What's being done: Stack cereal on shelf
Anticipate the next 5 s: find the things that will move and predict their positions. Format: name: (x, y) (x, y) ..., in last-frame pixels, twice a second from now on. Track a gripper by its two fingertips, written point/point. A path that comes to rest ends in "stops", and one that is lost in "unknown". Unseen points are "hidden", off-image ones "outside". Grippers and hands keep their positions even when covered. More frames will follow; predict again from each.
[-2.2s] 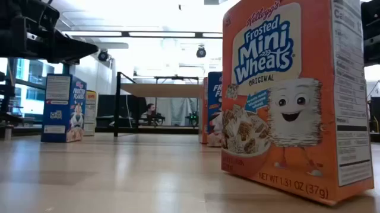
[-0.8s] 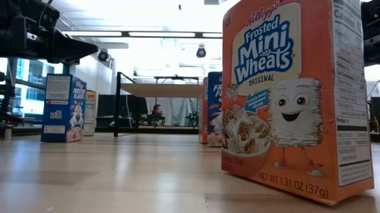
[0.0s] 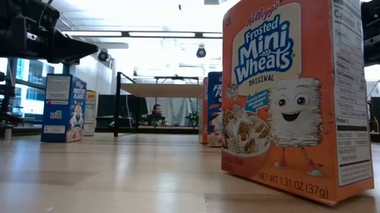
robot's right gripper: (297, 62)/(297, 62) (297, 62)/(297, 62) (297, 62)/(297, 62) (297, 62)/(297, 62) (297, 62)/(297, 62) (297, 62)/(297, 62) (297, 62)/(297, 62) (297, 62)/(297, 62) (302, 21)/(302, 21) outside outside

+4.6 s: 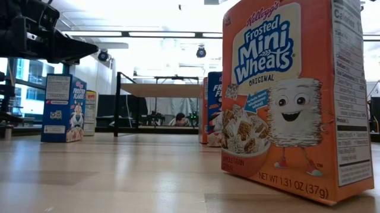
robot's right gripper: outside outside outside (306, 14)/(319, 27) (315, 51)/(330, 60) (314, 65)/(331, 76) (316, 75)/(334, 83) (317, 84)/(334, 90) (319, 90)/(336, 96) (321, 92)/(336, 96) (326, 93)/(334, 95)

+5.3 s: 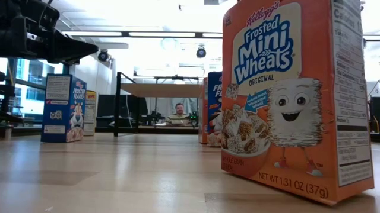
orange and yellow cereal box: hidden hidden (255, 3) (246, 11) (239, 32) (236, 49) (236, 56) hidden hidden hidden hidden
robot's right gripper: (313, 74)/(320, 78) (266, 5)/(270, 12) outside outside (237, 31)/(238, 33) (232, 49)/(231, 50) (232, 55)/(229, 56) (233, 56)/(231, 57) (234, 58)/(232, 59) (232, 62)/(230, 63) (231, 63)/(229, 64)

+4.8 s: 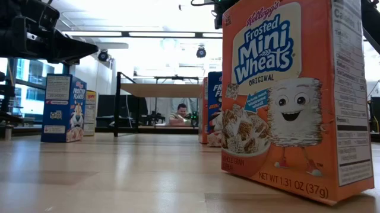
robot's right gripper: (232, 63)/(230, 63) (232, 63)/(229, 64) (230, 63)/(227, 64) (229, 64)/(228, 64) (229, 62)/(228, 63) (231, 58)/(229, 59) (234, 39)/(233, 40) (241, 3)/(243, 11) outside/(251, 1) (271, 35)/(275, 34) (273, 51)/(280, 51)

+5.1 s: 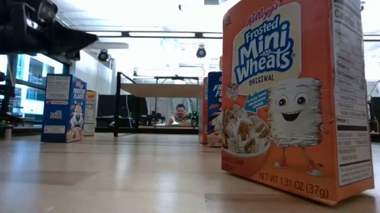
robot's left gripper: (98, 36)/(98, 36) (87, 2)/outside (95, 9)/(91, 0) outside outside outside outside outside outside outside outside
robot's right gripper: (268, 48)/(276, 49) (260, 40)/(268, 41) (254, 36)/(263, 39) (255, 37)/(263, 40) stops

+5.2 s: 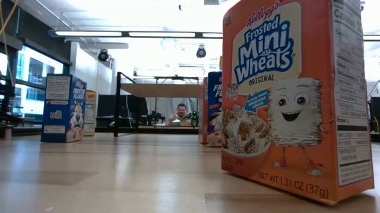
robot's left gripper: outside (81, 22)/(97, 8) (56, 32)/(78, 24) (57, 42)/(76, 37) (48, 53)/(69, 46) (60, 65)/(81, 59) (51, 66)/(78, 62) (52, 70)/(80, 66) (53, 74)/(81, 72) (55, 82)/(82, 81) (56, 86)/(79, 87)
robot's right gripper: (256, 38)/(263, 39) (255, 37)/(262, 38) (251, 38)/(259, 37) (250, 46)/(258, 45) stops

